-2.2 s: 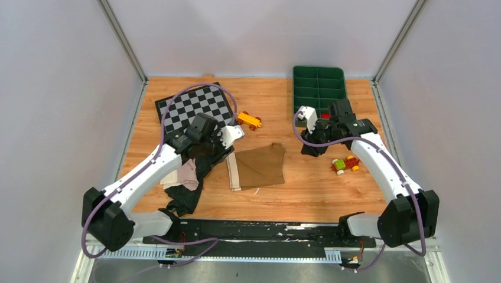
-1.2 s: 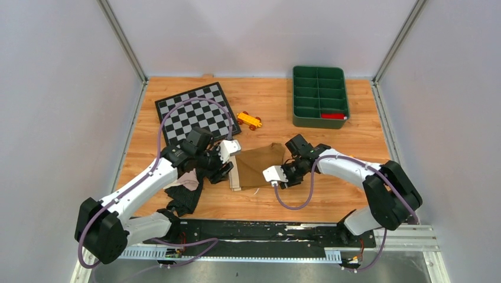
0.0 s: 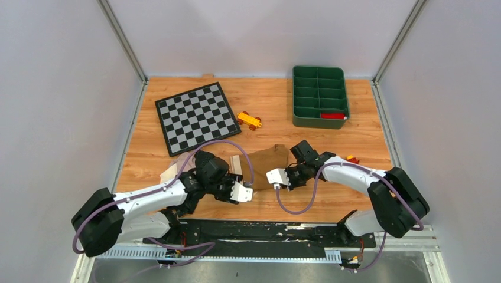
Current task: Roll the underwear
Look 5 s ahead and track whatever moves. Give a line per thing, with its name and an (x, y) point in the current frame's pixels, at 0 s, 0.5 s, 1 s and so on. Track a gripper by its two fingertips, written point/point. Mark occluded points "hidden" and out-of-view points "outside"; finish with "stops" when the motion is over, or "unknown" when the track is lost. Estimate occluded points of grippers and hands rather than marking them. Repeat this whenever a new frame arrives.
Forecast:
brown underwear with cream waistband: (260, 167) (261, 168) (263, 168) (264, 169) (266, 174) (269, 178) (272, 173) (276, 169) (278, 165) (279, 162) (280, 161)
robot's left gripper: (236, 182)/(234, 194) (239, 188)/(236, 197) (242, 189)/(239, 194) (239, 190)/(239, 190) (239, 188)/(239, 188) (240, 187)/(240, 187) (243, 176)/(243, 176) (251, 161)/(251, 161) (260, 148)/(260, 148) stops
robot's right gripper: (285, 185)/(285, 184) (286, 186)/(285, 185) (286, 186)/(285, 185) (289, 190)/(289, 189) (290, 192)/(289, 191) (292, 194)/(291, 193) (294, 182)/(294, 182) (298, 178)/(298, 177) (304, 167)/(304, 167) (305, 163)/(305, 163) (303, 162)/(305, 162)

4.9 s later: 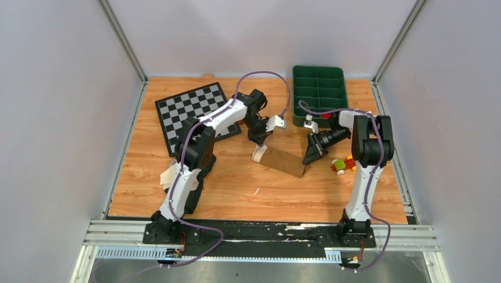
brown underwear with cream waistband: (279, 161) (281, 161) (282, 161) (283, 162) (283, 165) (282, 168) (279, 175) stops
robot's left gripper: (262, 146)/(262, 146) (263, 146)/(263, 146) (263, 147)/(263, 147) (262, 150)/(262, 150) (259, 157)/(259, 157) (258, 163)/(258, 163) (254, 176)/(254, 176) (252, 183)/(252, 183) (255, 185)/(255, 185) stops
robot's right gripper: (304, 163)/(304, 163) (312, 141)/(318, 136) (291, 155)/(293, 153) (278, 153)/(279, 151) (278, 154)/(280, 152) (278, 159)/(279, 158) (277, 167)/(278, 167) (267, 168)/(267, 167) (282, 157)/(285, 154) (285, 175)/(287, 175) (273, 156)/(276, 156)

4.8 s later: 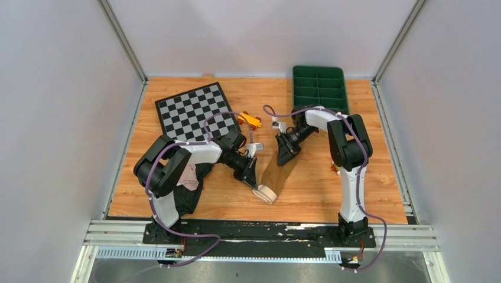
brown underwear with cream waistband: (276, 176) (278, 175) (279, 173) (281, 172) (284, 175) (286, 177) (287, 178) (287, 179) (287, 181) (287, 176) (279, 173)
robot's left gripper: (257, 188)/(257, 188) (261, 186)/(261, 186) (264, 186)/(264, 186) (269, 184)/(269, 184) (273, 190)/(273, 190) (272, 184)/(273, 184) (271, 190)/(269, 200) (280, 196)/(276, 206) (284, 198)/(283, 199) (282, 200)/(282, 200) (272, 202)/(272, 202)
robot's right gripper: (279, 164)/(281, 164) (271, 153)/(273, 153) (277, 158)/(280, 157) (277, 175)/(279, 176) (276, 186)/(278, 186) (279, 189)/(280, 189) (279, 189)/(280, 189) (278, 190)/(279, 190) (278, 189)/(279, 189) (293, 158)/(296, 156) (294, 176)/(297, 174)

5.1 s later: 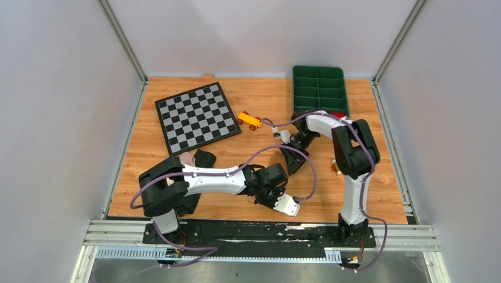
brown underwear with cream waistband: (278, 173) (266, 172) (258, 173) (252, 173) (249, 178) (248, 181) (247, 181) (246, 181) (243, 180) (240, 177) (239, 175)
robot's left gripper: (271, 203)/(271, 203) (263, 197)/(263, 197) (268, 192)/(268, 192) (263, 184)/(263, 184) (258, 189)/(258, 189) (249, 198)/(249, 198) (252, 193)/(252, 193) (253, 192)/(253, 192) (250, 192)/(251, 192) (223, 145)/(234, 154) (186, 120)/(196, 137)
robot's right gripper: (290, 174)/(292, 173) (279, 156)/(282, 154) (309, 152)/(311, 147) (286, 172)/(286, 166) (277, 168)/(278, 165) (273, 174)/(274, 172) (259, 197)/(258, 192) (258, 204)/(255, 195) (255, 199)/(254, 195) (250, 194)/(249, 191) (248, 192)/(247, 190)

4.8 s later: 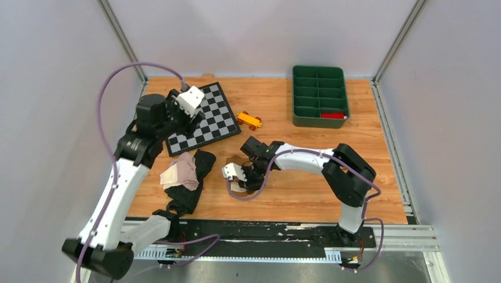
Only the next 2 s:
robot's left gripper: (185, 106)/(201, 119) (200, 169)/(196, 188) (237, 181)/(230, 196) (237, 183)/(233, 197) (240, 187)/(237, 197)

